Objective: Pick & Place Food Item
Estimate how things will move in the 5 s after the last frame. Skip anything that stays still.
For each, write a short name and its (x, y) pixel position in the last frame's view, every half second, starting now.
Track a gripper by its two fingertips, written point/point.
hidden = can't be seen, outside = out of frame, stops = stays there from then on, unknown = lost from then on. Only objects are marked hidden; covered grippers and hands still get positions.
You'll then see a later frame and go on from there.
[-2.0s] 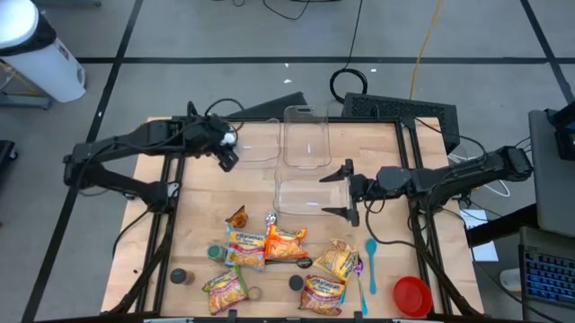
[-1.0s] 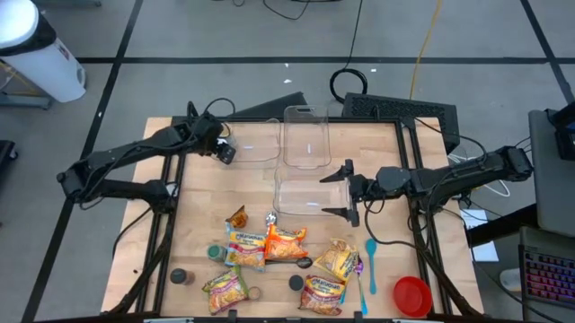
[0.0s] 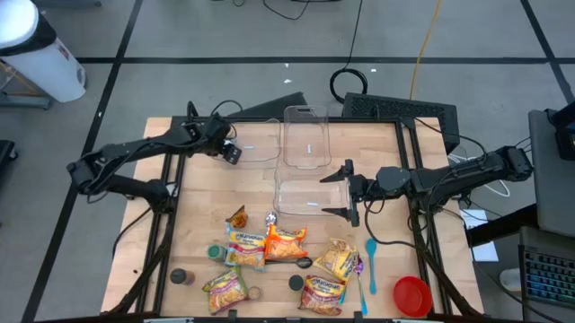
robot's left gripper: (225, 144)/(234, 149) (223, 144)/(235, 151) (223, 143)/(238, 152) (214, 126)/(228, 135) (224, 139)/(233, 153) (234, 165)/(236, 187) (240, 169)/(242, 190) stops
robot's right gripper: (322, 209)/(320, 182) (322, 209)/(320, 182) (322, 209)/(320, 182) (322, 209)/(320, 182) (322, 209)/(321, 183) (328, 235)/(321, 208) (321, 271)/(311, 245) (310, 289)/(300, 264) (300, 296)/(290, 271) (297, 291)/(291, 276) (301, 275)/(298, 264)

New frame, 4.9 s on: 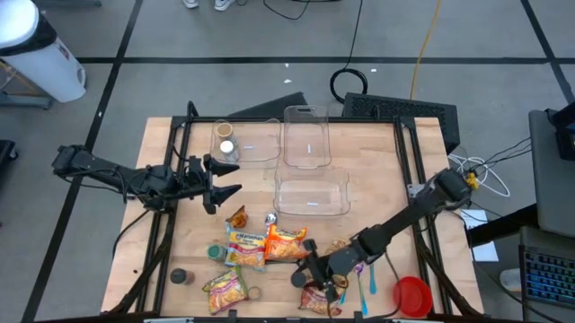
black-capped spice jar with purple label: (298, 279) (301, 251) (305, 222) (306, 205) (306, 205) (306, 204) (307, 203) (307, 204) (307, 204) (305, 200) (298, 191)
robot's left gripper: (240, 167)/(242, 186) (252, 174)/(256, 194) (282, 191)/(284, 214) (306, 196)/(309, 220) (308, 203)/(309, 214) (312, 199)/(312, 210) (312, 199)/(312, 211) (308, 197)/(308, 219) (295, 185)/(296, 210) (308, 182)/(307, 207) (311, 186)/(310, 205)
robot's right gripper: (299, 284)/(295, 274) (311, 235)/(311, 224) (305, 211)/(305, 200) (303, 214)/(304, 203) (306, 218)/(306, 203) (314, 219)/(313, 199) (304, 212)/(304, 198) stops

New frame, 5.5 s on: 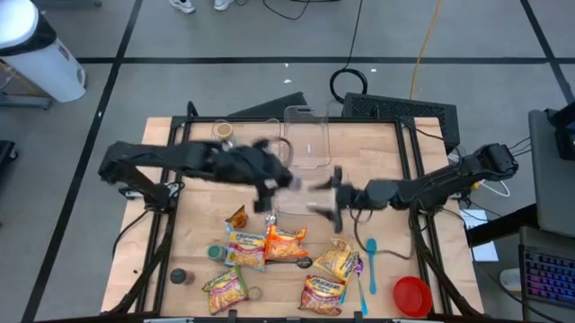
black-capped spice jar with purple label: (291, 182) (259, 142) hidden hidden hidden hidden hidden (242, 134) stops
robot's left gripper: (287, 165)/(289, 180) (254, 130)/(260, 142) (242, 123)/(250, 130) (237, 129)/(246, 134) (238, 125)/(247, 130) (239, 127)/(248, 132) (232, 124)/(249, 132) (234, 119)/(252, 127) (234, 116)/(250, 127) (237, 166)/(243, 190) (236, 191)/(238, 217)

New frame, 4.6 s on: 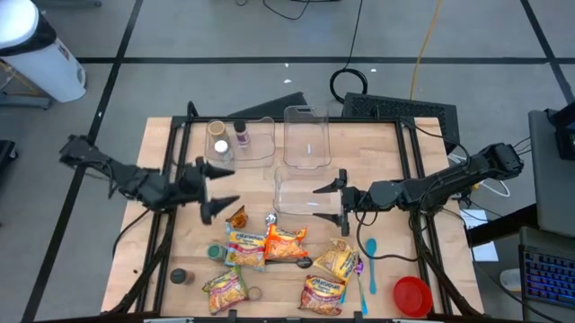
amber bottle: (237, 218) (237, 218) (237, 218) (237, 218) (237, 218) (240, 211) (250, 168) (246, 161) (241, 154) stops
robot's left gripper: (236, 174)/(240, 199) (238, 195)/(240, 219) (237, 203)/(245, 226) (231, 211)/(240, 226) (233, 209)/(239, 218) (238, 207)/(238, 208) (246, 162)/(246, 162) (232, 130)/(232, 130) (235, 141)/(235, 141) (235, 148)/(235, 149) (235, 149)/(239, 151)

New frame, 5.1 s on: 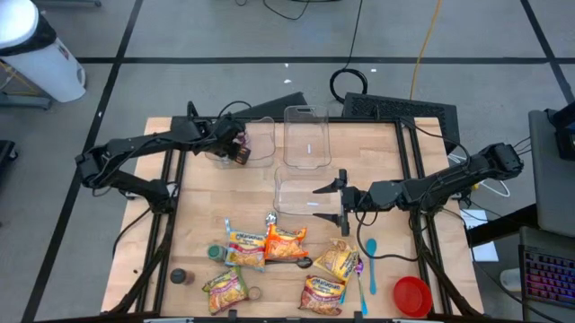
robot's left gripper: (233, 148)/(239, 151) (234, 133)/(241, 137) (239, 153)/(244, 159) (250, 195)/(250, 206) (287, 280)/(280, 294) (261, 281)/(258, 301) (258, 282)/(256, 301) (256, 285)/(255, 299) (269, 264)/(269, 277) (288, 214)/(290, 226) (294, 210)/(295, 222)
robot's right gripper: (313, 213)/(313, 193) (313, 213)/(313, 193) (313, 213)/(313, 193) (315, 226)/(311, 206) (315, 226)/(311, 206) (315, 227)/(311, 206) (316, 228)/(312, 208) (316, 228)/(312, 208) (316, 229)/(312, 208) (310, 234)/(306, 213) (293, 229)/(291, 210)

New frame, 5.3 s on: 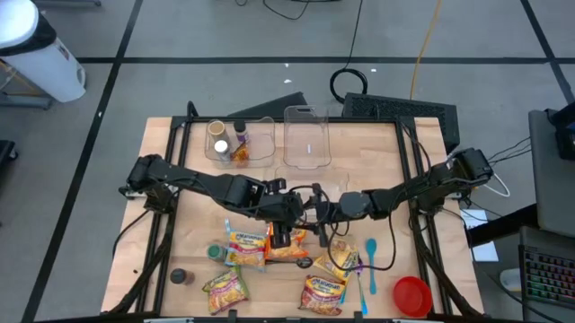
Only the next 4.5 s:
small glass jar with bronze lid: (299, 216) (298, 216) (296, 203) (295, 199) (294, 199) (290, 191) (276, 163) (264, 139) hidden hidden
robot's left gripper: (295, 210)/(296, 222) (290, 191)/(295, 219) (285, 182)/(293, 208) (293, 187)/(298, 212) (292, 186)/(295, 207) (295, 189)/(297, 199) (273, 155)/(276, 163) (261, 127)/(266, 132) (261, 127)/(264, 129) (267, 125)/(268, 125)
robot's right gripper: (292, 226)/(291, 213) (295, 224)/(293, 212) (293, 210)/(293, 198) (292, 205)/(292, 193) (292, 205)/(292, 193) (292, 205)/(292, 193) (297, 208)/(299, 183) (314, 211)/(312, 186) stops

